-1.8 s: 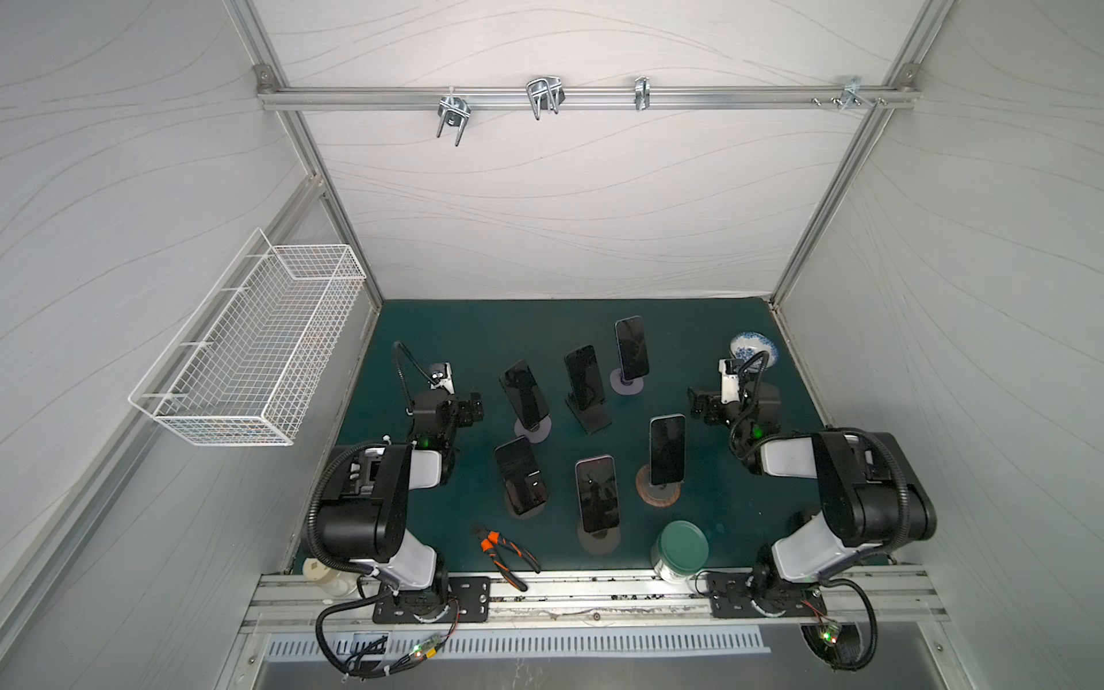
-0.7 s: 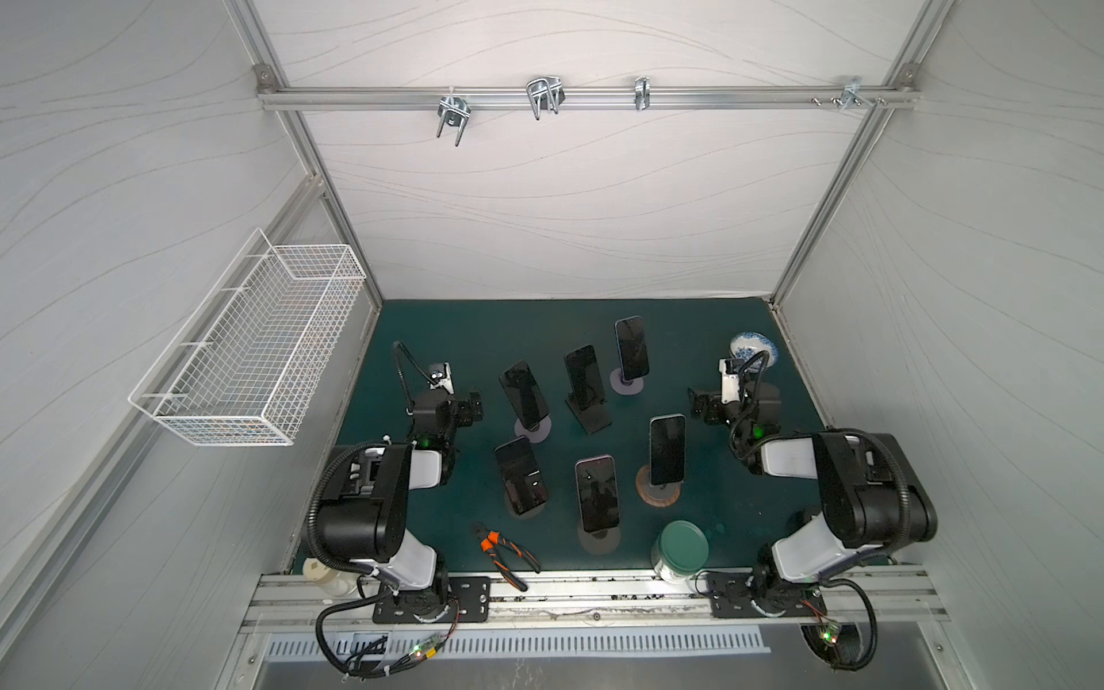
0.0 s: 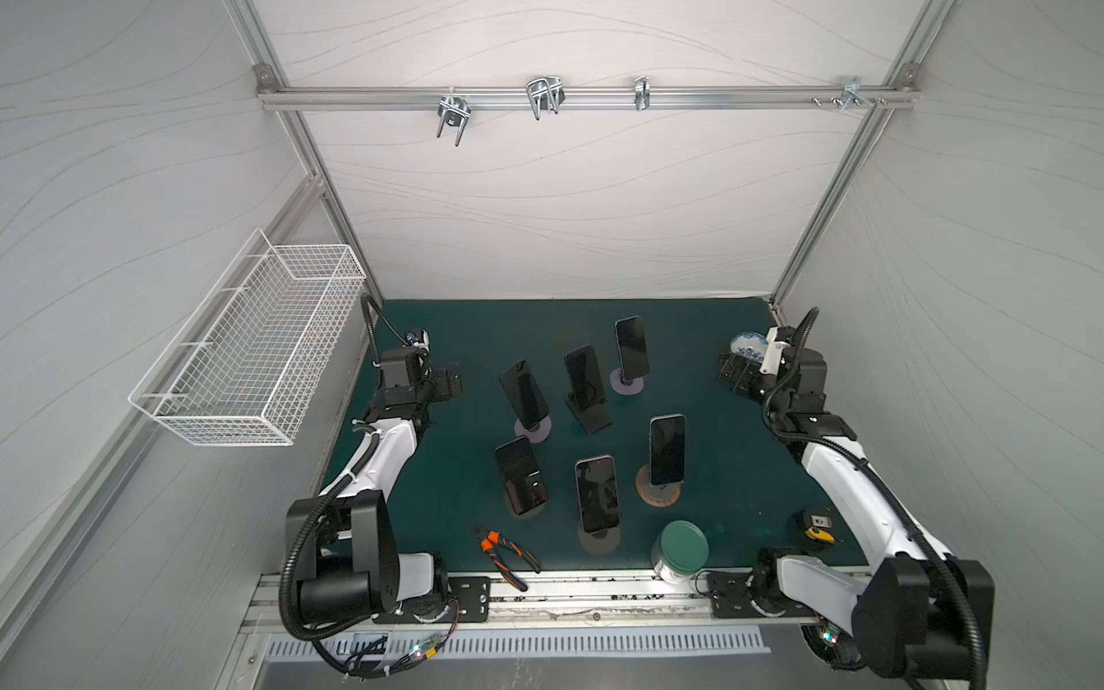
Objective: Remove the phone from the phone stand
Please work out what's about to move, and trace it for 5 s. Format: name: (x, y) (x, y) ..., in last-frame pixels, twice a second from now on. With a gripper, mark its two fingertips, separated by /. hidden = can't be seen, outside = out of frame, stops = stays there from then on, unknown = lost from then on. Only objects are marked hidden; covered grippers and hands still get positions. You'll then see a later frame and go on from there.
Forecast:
black smartphone: (631, 348) (631, 348) (631, 348) (631, 348) (631, 348) (631, 348) (631, 348) (632, 347) (636, 342) (657, 328) (692, 356)
left gripper: (459, 373)/(459, 393) (461, 402)/(461, 424) stops
right gripper: (724, 357)/(719, 378) (650, 366)/(652, 388) (630, 349)/(635, 374) (614, 335)/(621, 361) (612, 329)/(619, 353) (610, 325)/(617, 347) (611, 324)/(617, 342) (615, 321)/(618, 334) (617, 314)/(621, 326) (642, 295)/(643, 307) (678, 319)/(680, 330)

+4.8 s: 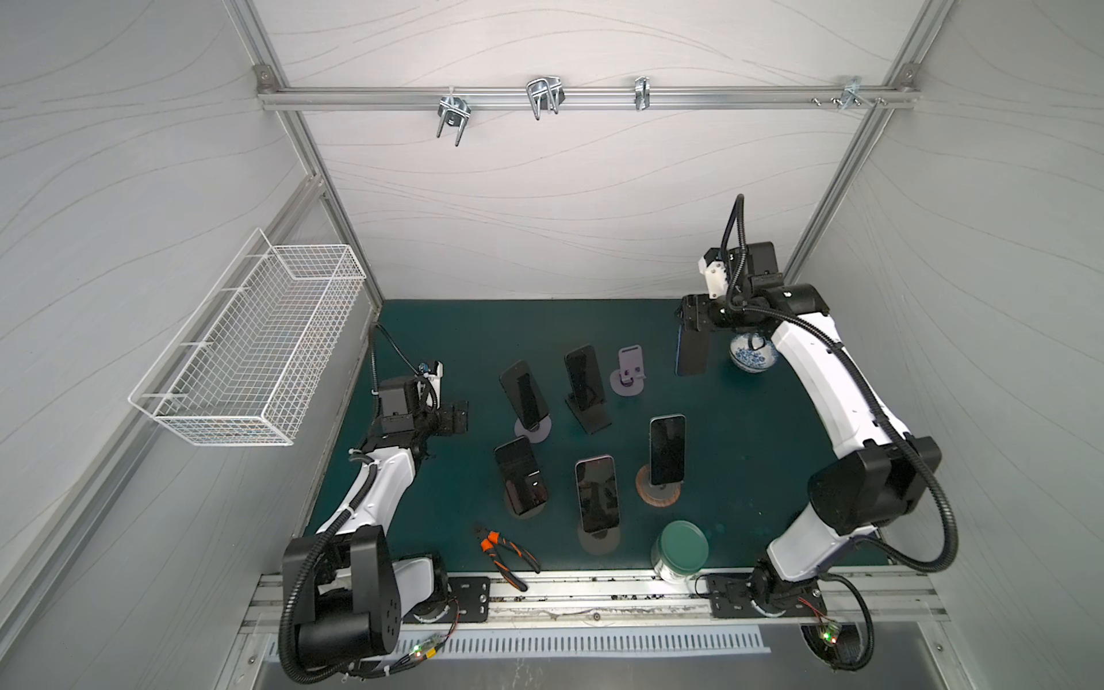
black smartphone: (692, 342) (693, 378) (695, 415) (691, 429) stops
right gripper: (680, 305)/(681, 317) (676, 339)/(678, 350) (673, 374)/(675, 384) (668, 388)/(669, 399) (662, 392)/(664, 402) (661, 393)/(662, 404) (661, 392)/(662, 405) (659, 388)/(662, 407) (662, 361)/(664, 383) (676, 362)/(678, 385) (671, 386)/(671, 412)

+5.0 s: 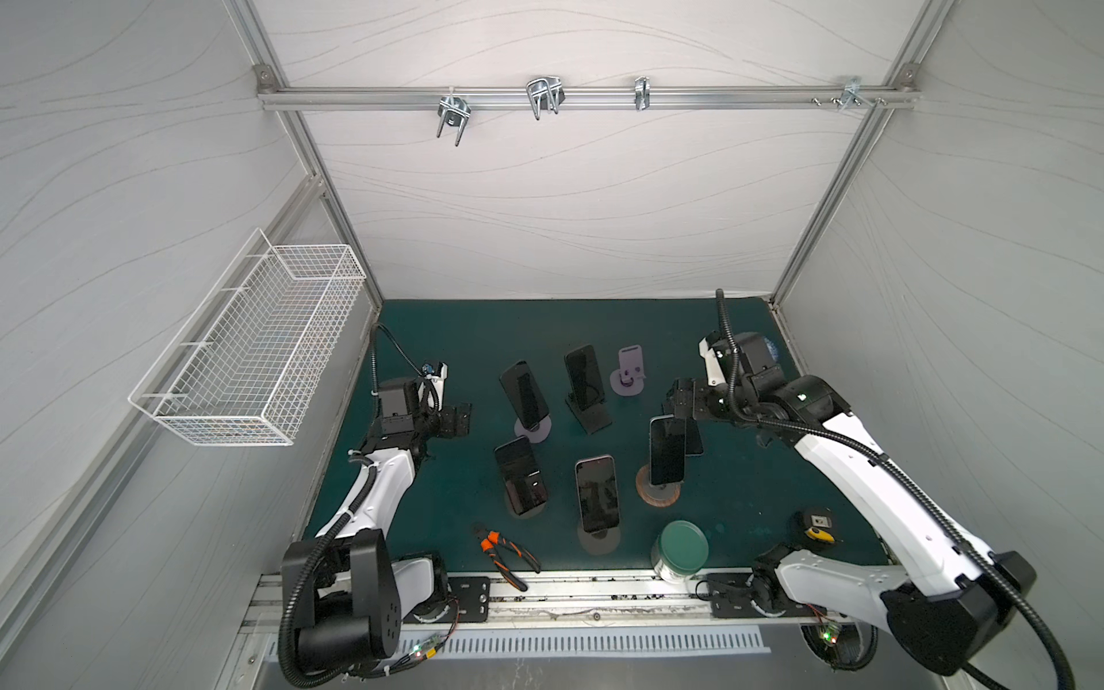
silver-edged black smartphone: (666, 448) (666, 448) (666, 448) (666, 448) (666, 448) (667, 443) (669, 432) (671, 416) (673, 390) (667, 385) (661, 385)
right gripper: (671, 386)/(671, 412) (654, 419)/(654, 450) (647, 414)/(647, 445) (645, 412)/(645, 442) (645, 417)/(647, 443) (651, 415)/(651, 428) (654, 405)/(654, 417) (654, 389)/(656, 401) (655, 362)/(657, 374) (651, 356)/(653, 368) (645, 355)/(647, 367)

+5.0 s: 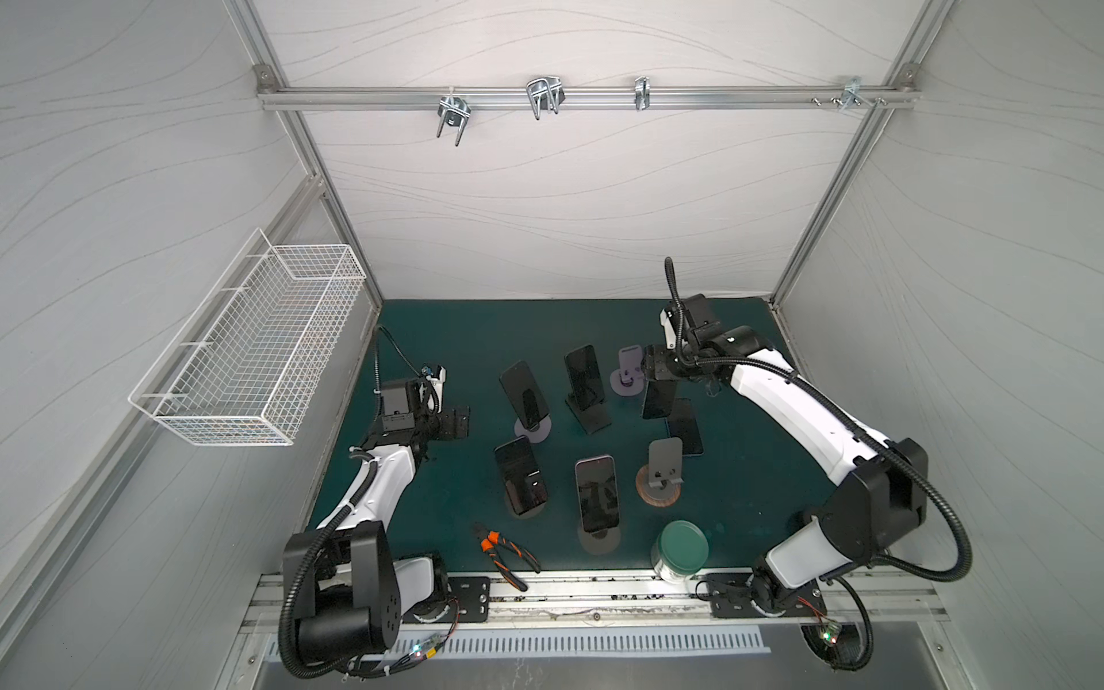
silver-edged black smartphone: (661, 385) (650, 404) (645, 420) (643, 434) stops
right gripper: (645, 355)/(647, 367) (632, 373)/(634, 385) (626, 388)/(627, 400) (624, 401)/(626, 413) stops

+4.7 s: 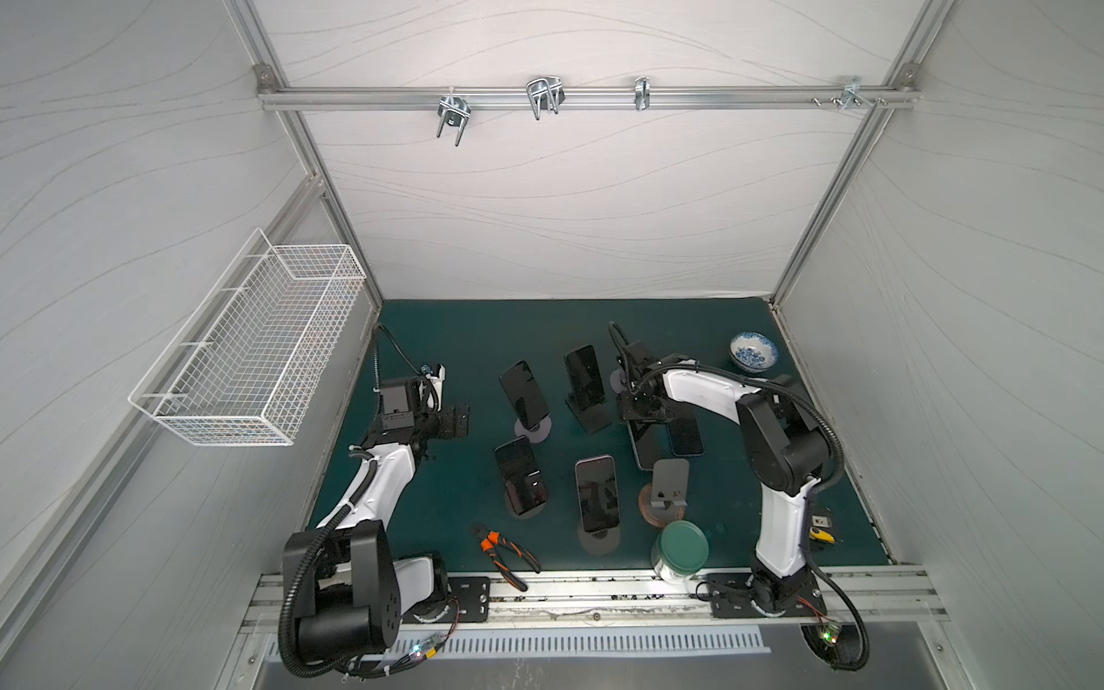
right gripper: (621, 409)/(623, 421) (621, 409)/(623, 421) (620, 408)/(622, 420) (618, 406)/(621, 419) (618, 404)/(621, 419) (618, 402)/(621, 419) (620, 395)/(623, 416) (632, 391)/(635, 415) (647, 407)/(649, 432) (651, 434)/(653, 461) (647, 449)/(649, 476)

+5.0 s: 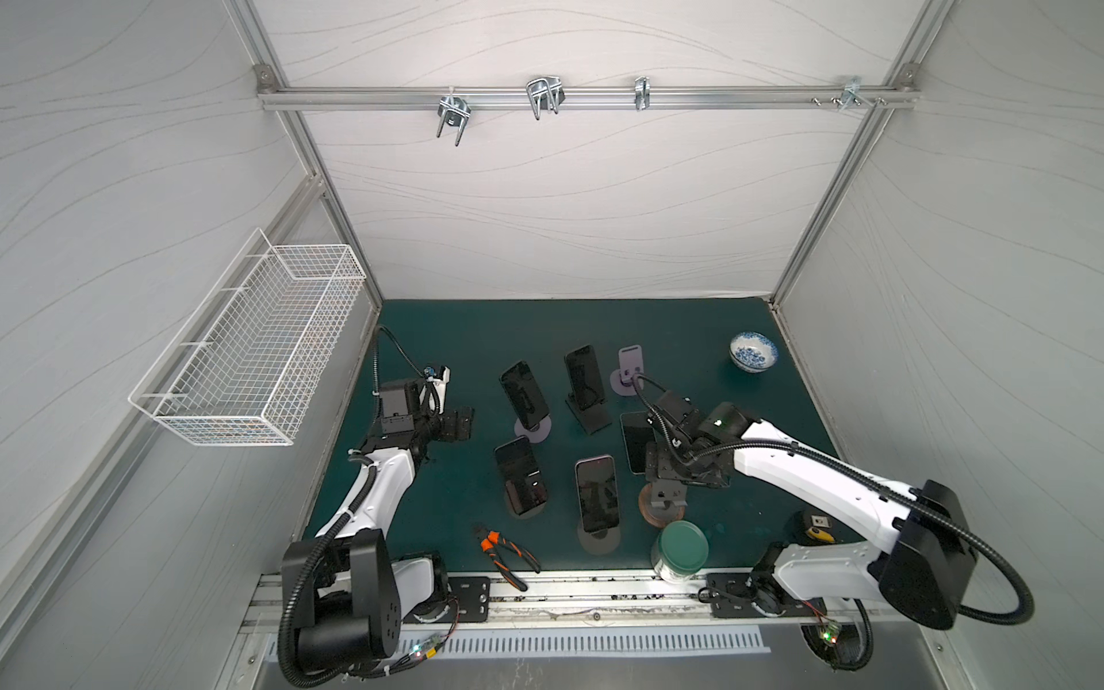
grey phone stand with wooden base: (664, 493) (665, 493) (666, 493) (689, 482) (703, 437) (691, 376) (687, 355) (680, 356) stops
right gripper: (647, 448)/(649, 476) (650, 455)/(651, 476) (653, 461)/(653, 476) (680, 450)/(680, 462) (699, 404)/(699, 416) (688, 344)/(688, 356) (680, 323)/(680, 335) (672, 321)/(672, 336) (670, 320)/(670, 339) (675, 318)/(675, 342) (654, 338)/(656, 364)

